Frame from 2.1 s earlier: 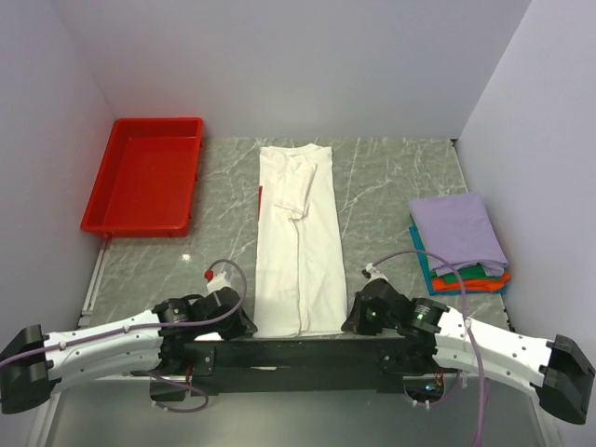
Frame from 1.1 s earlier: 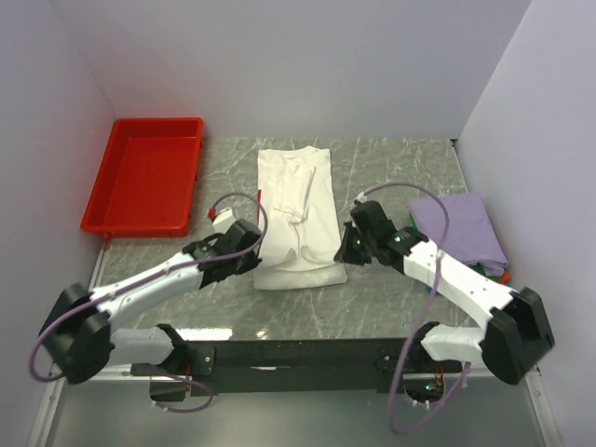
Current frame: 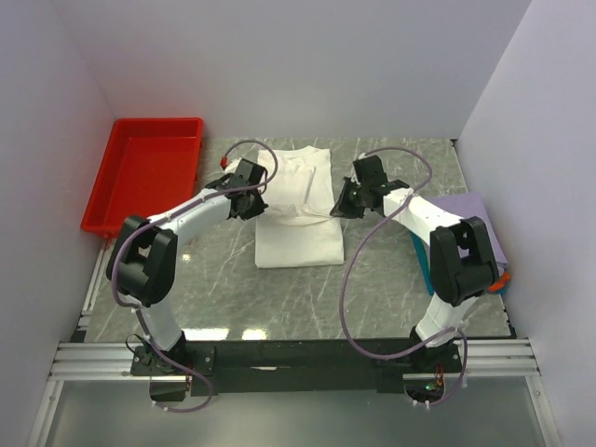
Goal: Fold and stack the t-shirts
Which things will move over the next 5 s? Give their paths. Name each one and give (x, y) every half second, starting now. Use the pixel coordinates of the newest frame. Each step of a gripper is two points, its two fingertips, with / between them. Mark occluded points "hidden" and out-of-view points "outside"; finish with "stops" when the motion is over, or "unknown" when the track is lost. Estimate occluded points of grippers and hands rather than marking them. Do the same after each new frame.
robot's left gripper: (259, 212)/(259, 212) (263, 204)/(263, 204) (255, 202)/(269, 196) (269, 202)/(269, 202) (295, 208)/(295, 208) (292, 211)/(292, 211) (280, 198)/(280, 198) (263, 208)/(263, 208) (261, 209)/(261, 209) (264, 224)/(264, 224) (264, 258)/(264, 258)
robot's right gripper: (333, 214)/(333, 214) (332, 209)/(332, 209) (329, 197)/(337, 201) (321, 210)/(327, 212) (310, 203)/(314, 205) (308, 204)/(312, 206) (325, 194)/(330, 196) (330, 205)/(334, 207) (336, 208)/(340, 210) (334, 220)/(338, 222) (332, 257)/(337, 259)

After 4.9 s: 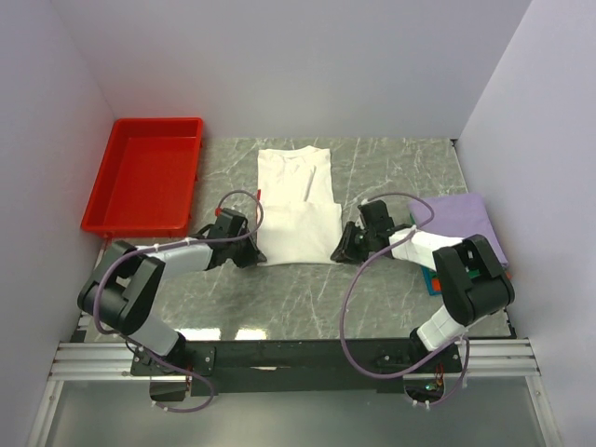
white t-shirt with red Coca-Cola print: (298, 207) (298, 207) (298, 207) (298, 207) (298, 210) (297, 231) (297, 232) (296, 231) (293, 219) (292, 199) (290, 198)
robot's left gripper: (265, 258)/(265, 258) (258, 255)/(258, 255) (250, 265)/(258, 260) (255, 261)/(260, 257) (258, 260)/(258, 260) (258, 283)/(258, 283) (254, 301)/(254, 301) (254, 266)/(254, 266) (248, 209)/(248, 209) (250, 171)/(250, 171) (229, 176)/(248, 159)
robot's right gripper: (332, 257)/(337, 260) (339, 254)/(346, 257) (339, 259)/(348, 263) (338, 257)/(344, 260) (339, 261)/(339, 261) (347, 278)/(347, 278) (351, 296)/(351, 296) (351, 260)/(351, 260) (340, 210)/(340, 210) (334, 170)/(334, 170) (336, 169)/(345, 176)

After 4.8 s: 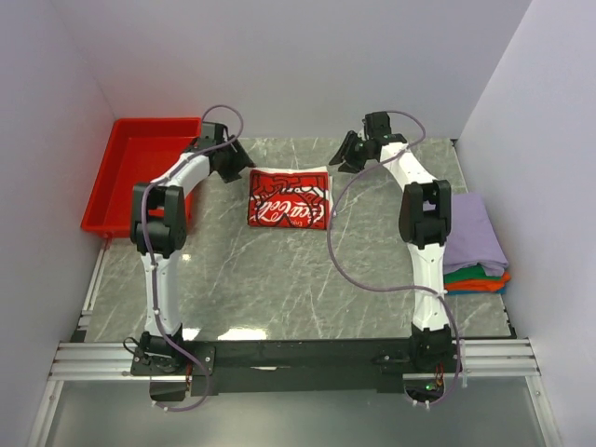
white t-shirt with red Coca-Cola print: (290, 198) (290, 198) (290, 198) (294, 219) (297, 244) (297, 247) (297, 247) (297, 246) (305, 240) (332, 219) (370, 192)
robot's left gripper: (240, 177)/(254, 165) (244, 177)/(245, 176) (268, 197)/(268, 197) (272, 219)/(272, 219) (269, 245)/(269, 245) (292, 255)/(292, 255) (295, 260)/(295, 260) (295, 260)/(295, 260) (292, 251)/(292, 251) (281, 233)/(281, 233) (281, 227)/(281, 227)
robot's right gripper: (330, 164)/(338, 170) (328, 183)/(338, 188) (308, 197)/(318, 200) (313, 220)/(324, 222) (320, 253)/(337, 256) (331, 243)/(353, 250) (328, 245)/(346, 251) (326, 243)/(332, 245) (331, 244)/(331, 244) (357, 216)/(357, 216) (399, 179)/(399, 179)

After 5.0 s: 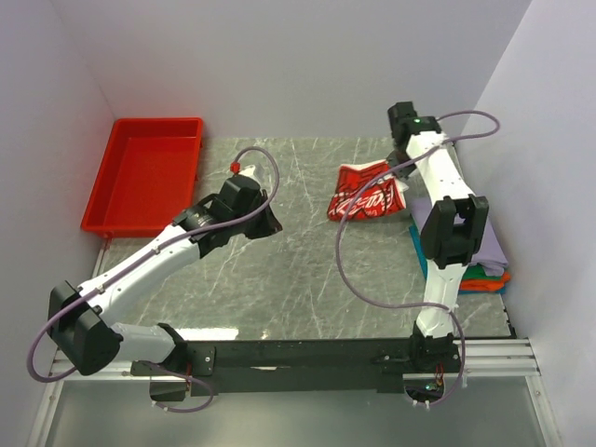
white t-shirt with red Coca-Cola print: (369, 192) (392, 188) (413, 184) (430, 182) (446, 179) (450, 184) (455, 213) (462, 231) stops
robot's left gripper: (281, 227)/(281, 227) (287, 223)/(287, 223) (293, 220)/(293, 220) (293, 220)/(293, 220) (293, 220)/(293, 220) (293, 220)/(293, 220) (299, 222)/(299, 222) (299, 222)/(299, 222) (271, 232)/(271, 232) (255, 244)/(255, 244) (255, 243)/(255, 243)
robot's right gripper: (400, 179)/(400, 179) (432, 179)/(432, 179) (447, 172)/(447, 172) (459, 165)/(459, 165) (470, 151)/(470, 151) (476, 151)/(476, 151) (472, 201)/(489, 226) (432, 201)/(453, 225) (350, 216)/(378, 227) (333, 235)/(361, 241) (334, 235)/(363, 241)

